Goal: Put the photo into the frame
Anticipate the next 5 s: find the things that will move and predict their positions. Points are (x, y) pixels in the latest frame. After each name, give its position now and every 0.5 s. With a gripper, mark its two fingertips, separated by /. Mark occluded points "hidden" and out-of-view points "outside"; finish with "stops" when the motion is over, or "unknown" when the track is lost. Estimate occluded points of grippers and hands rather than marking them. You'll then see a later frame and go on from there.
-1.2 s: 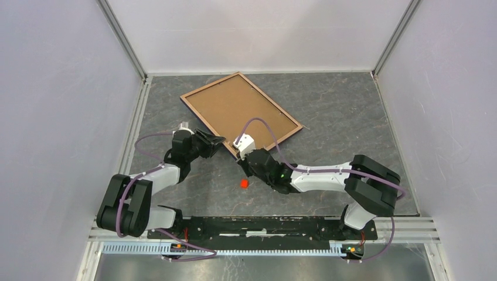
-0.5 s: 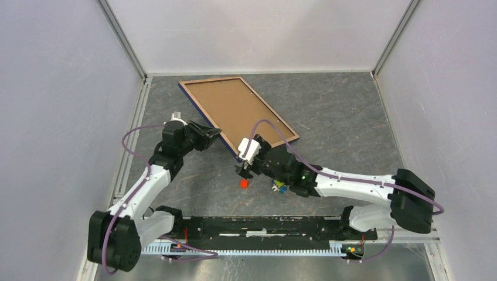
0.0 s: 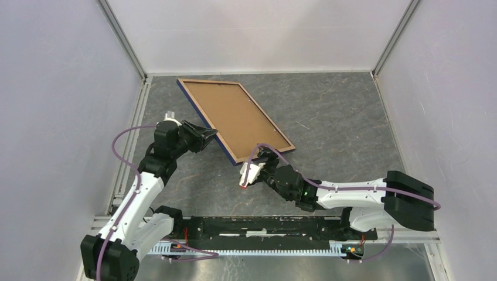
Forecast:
blue picture frame with beach photo: (235, 119) (231, 118) (225, 115) (236, 99) (278, 89) (311, 91) (326, 98) (320, 116) (315, 121) stops
robot's left gripper: (214, 133)/(216, 130) (212, 129)/(213, 126) (208, 123)/(211, 118) (206, 116)/(213, 104) (207, 116)/(214, 104) (208, 120)/(215, 108) (207, 124)/(214, 112) (210, 126)/(217, 115) (210, 126)/(217, 115) (205, 121)/(214, 110) (180, 108)/(191, 104)
robot's right gripper: (247, 162)/(256, 145) (244, 155)/(252, 143) (241, 147)/(244, 143) (261, 127)/(264, 124) (299, 114)/(303, 113) (331, 117)/(335, 117) (345, 125)/(348, 127) (340, 148)/(341, 152) (344, 148)/(355, 159) (319, 132)/(337, 133) (299, 111)/(319, 99)

